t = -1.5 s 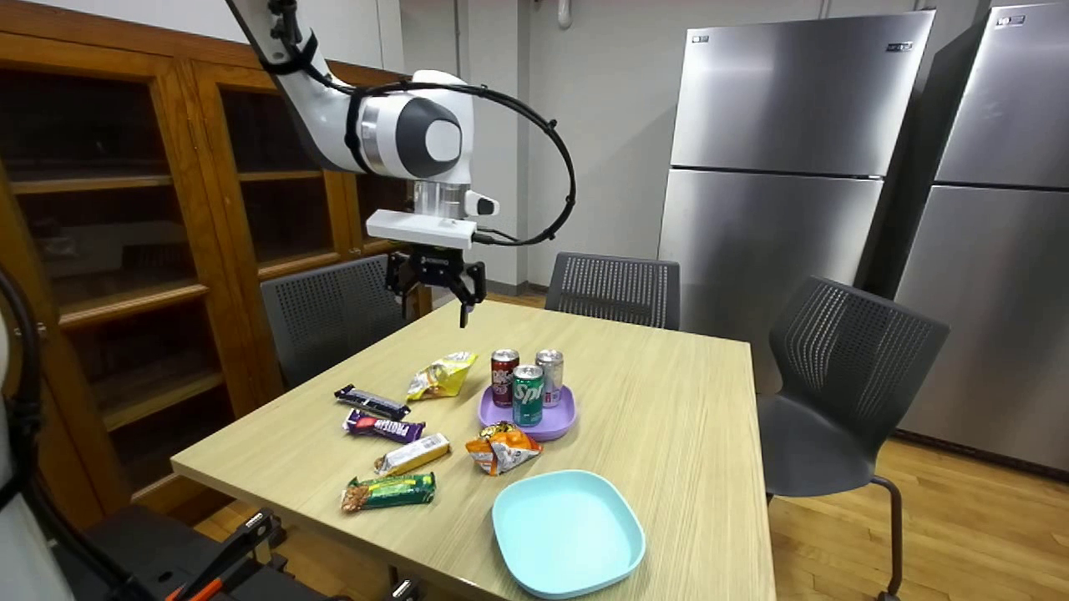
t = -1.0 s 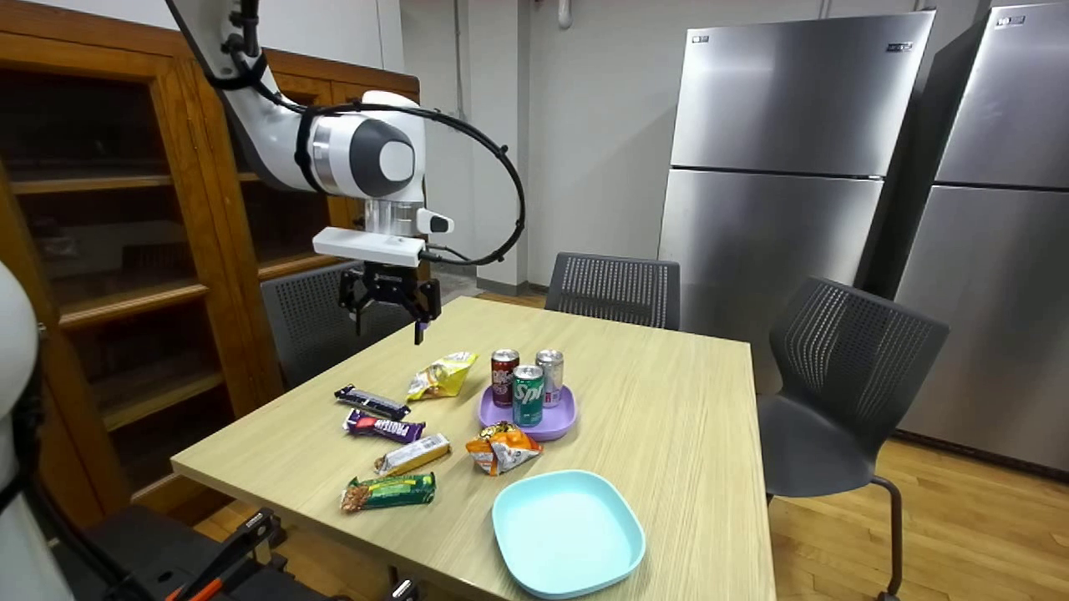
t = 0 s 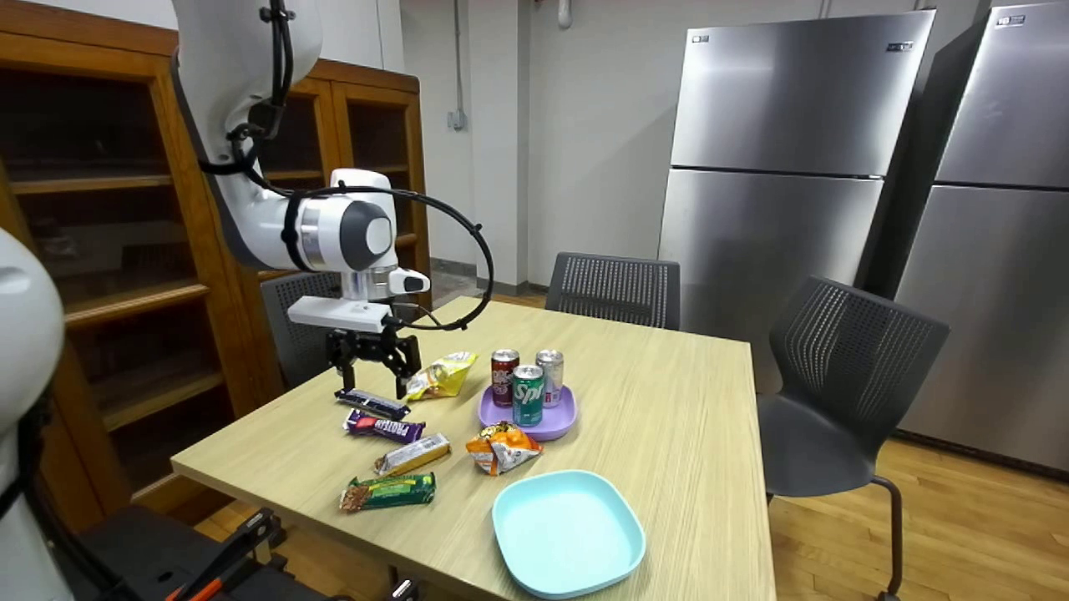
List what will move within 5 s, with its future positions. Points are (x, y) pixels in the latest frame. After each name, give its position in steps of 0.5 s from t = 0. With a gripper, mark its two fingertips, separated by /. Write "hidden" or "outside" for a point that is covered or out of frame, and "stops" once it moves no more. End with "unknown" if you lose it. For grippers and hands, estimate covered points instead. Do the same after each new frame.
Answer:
gripper: (401, 395)/(352, 390) (399, 408)/(347, 406) (397, 407)/(344, 407) (394, 406)/(343, 404) (391, 409)/(352, 401) (387, 427)/(363, 411) (389, 433)/(373, 412) (392, 438)/(384, 412) (397, 442)/(392, 416) (400, 438)/(398, 426) (396, 424)/(394, 416)

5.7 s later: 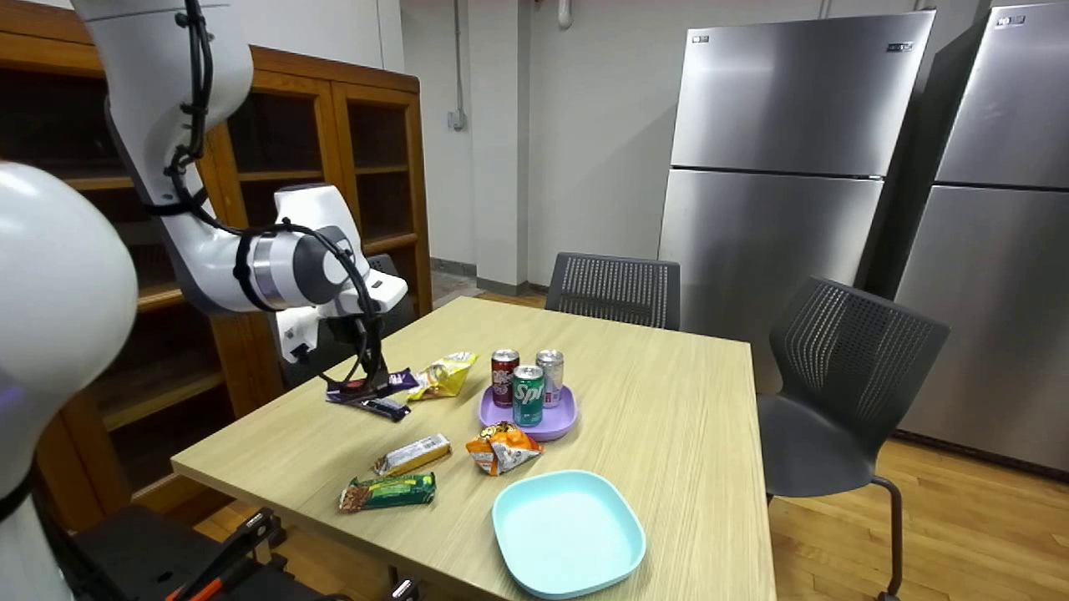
purple snack bar: (372, 386) (381, 387) (415, 397) (459, 412) (498, 434) (530, 469) (550, 490) (557, 501) stops
gripper: (386, 394)/(382, 389) (394, 389)/(389, 385) (433, 402)/(426, 399) (479, 419)/(471, 416) (515, 440)/(508, 435) (549, 477)/(542, 472) (567, 500)/(561, 494) (573, 511)/(566, 504) (580, 492)/(555, 470) (550, 438)/(517, 419) (483, 399)/(448, 388)

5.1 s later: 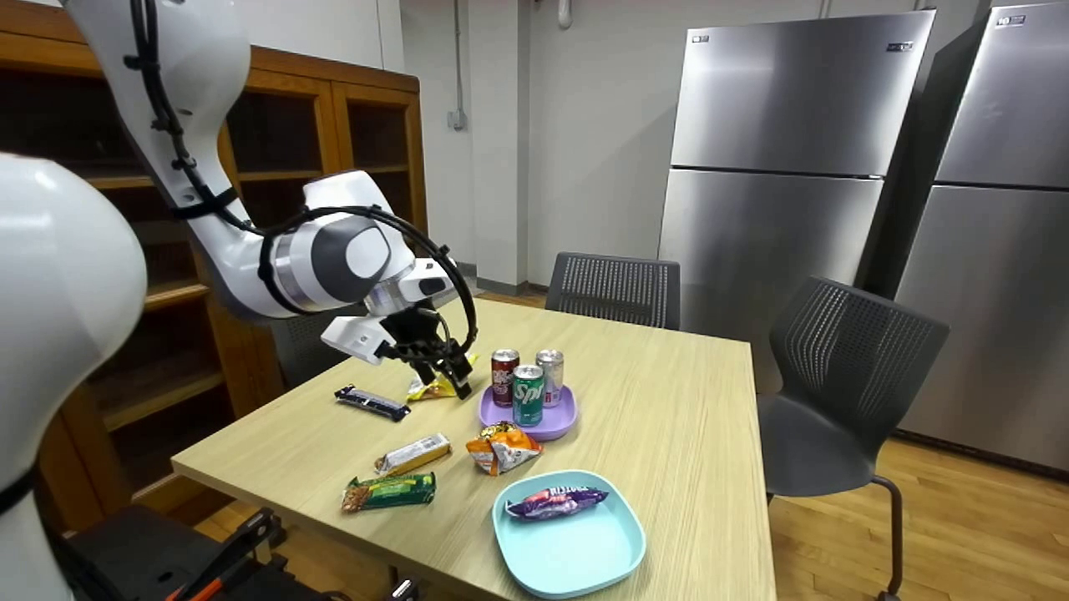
gripper: (465, 392)/(430, 382) (413, 378)/(376, 369) (365, 371)/(329, 360) (358, 383)/(325, 370) (369, 390)/(341, 374) (372, 396)/(351, 378) (374, 403)/(359, 382) (381, 409)/(369, 386) (380, 412)/(369, 388) (380, 414)/(372, 397) (372, 403)/(370, 397)

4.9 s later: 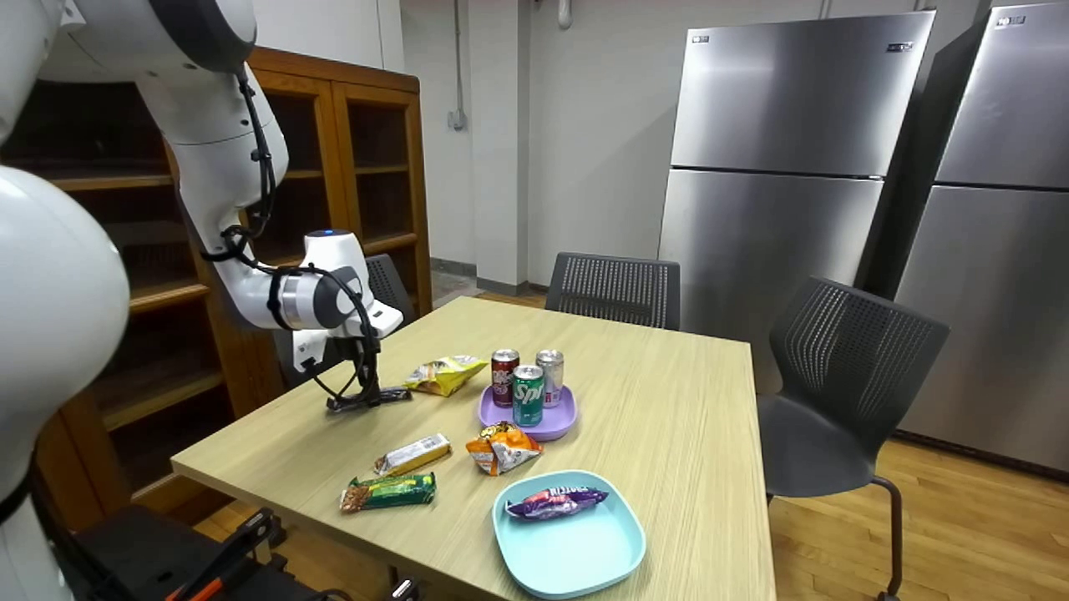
dark blue snack bar: (369, 399) (349, 391) (338, 381) (352, 372) (376, 366) (405, 372) (441, 400) (478, 429) (512, 461) (529, 500) (541, 520)
gripper: (376, 405)/(373, 398) (353, 395)/(350, 389) (342, 389)/(338, 382) (362, 379)/(356, 374) (388, 372)/(380, 367) (418, 378)/(408, 373) (457, 397)/(448, 391) (496, 424)/(486, 417) (535, 470)/(525, 462) (542, 515)/(534, 504) (550, 534)/(544, 523)

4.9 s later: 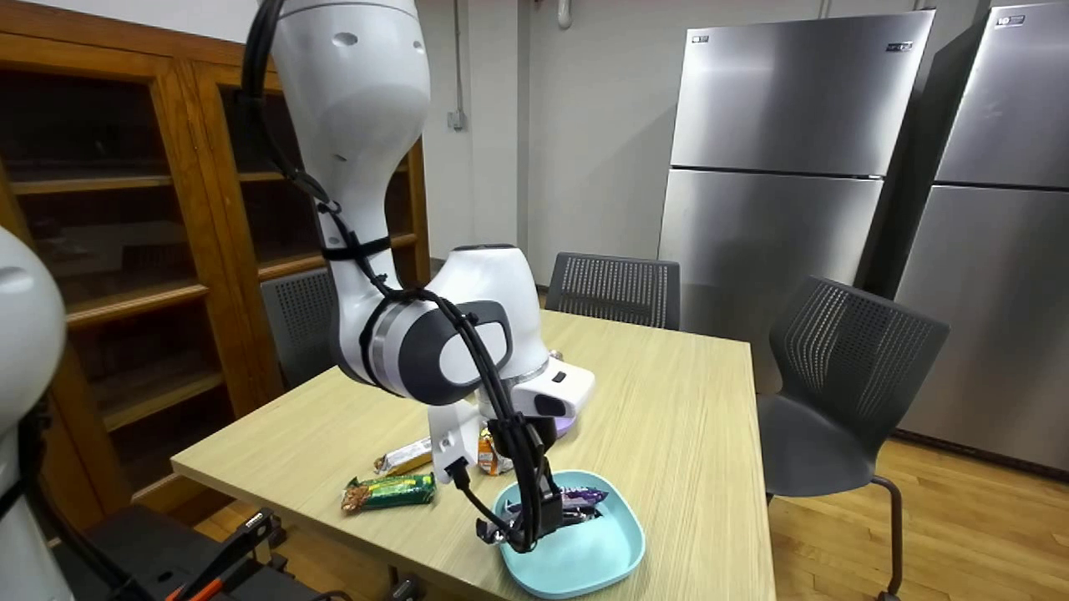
dark blue snack bar: (540, 519) (551, 526) (558, 530) stops
gripper: (548, 534)/(542, 523) (559, 529)/(553, 518) (566, 513)/(541, 485) (546, 464)/(506, 439) (495, 444)/(453, 423) (452, 428)/(409, 412) (424, 426)/(384, 407) (428, 448)/(391, 424) (436, 457)/(400, 433) (437, 456)/(401, 432) (430, 455)/(411, 442)

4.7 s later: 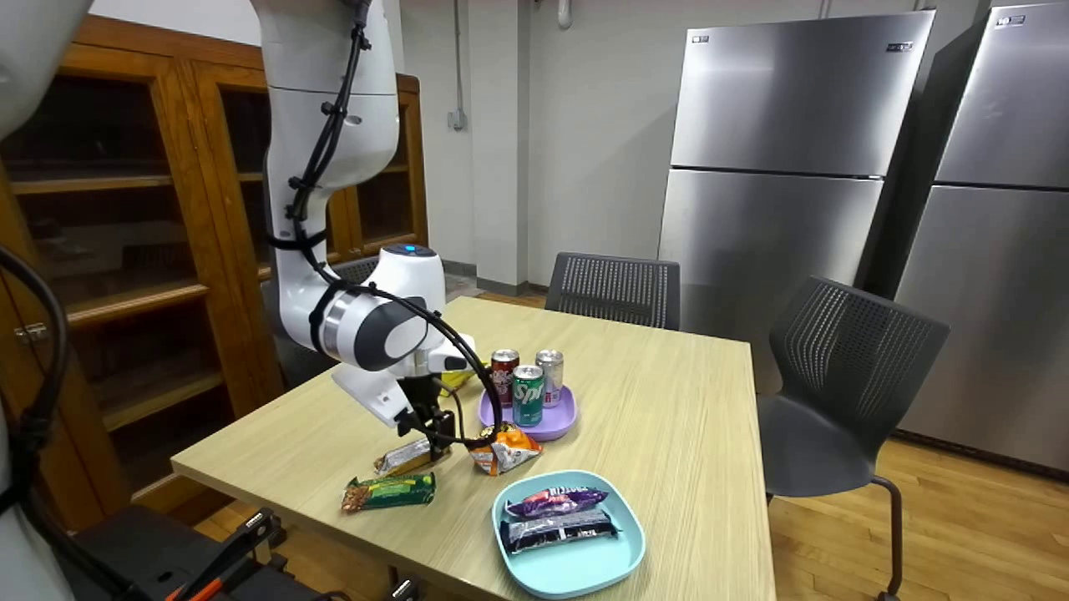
gold and white snack bar: (411, 456) (417, 439) (423, 422) (434, 410) (465, 424) (493, 448) (516, 474) (538, 503) (559, 531) (569, 545) (572, 550)
gripper: (437, 456)/(403, 434) (429, 452)/(413, 442) (432, 423)/(416, 413) (454, 406)/(437, 396) (488, 420)/(471, 408) (518, 450)/(501, 435) (541, 476)/(524, 459) (568, 515)/(552, 495) (592, 544)/(575, 523) (593, 553)/(570, 524) (608, 519)/(569, 479)

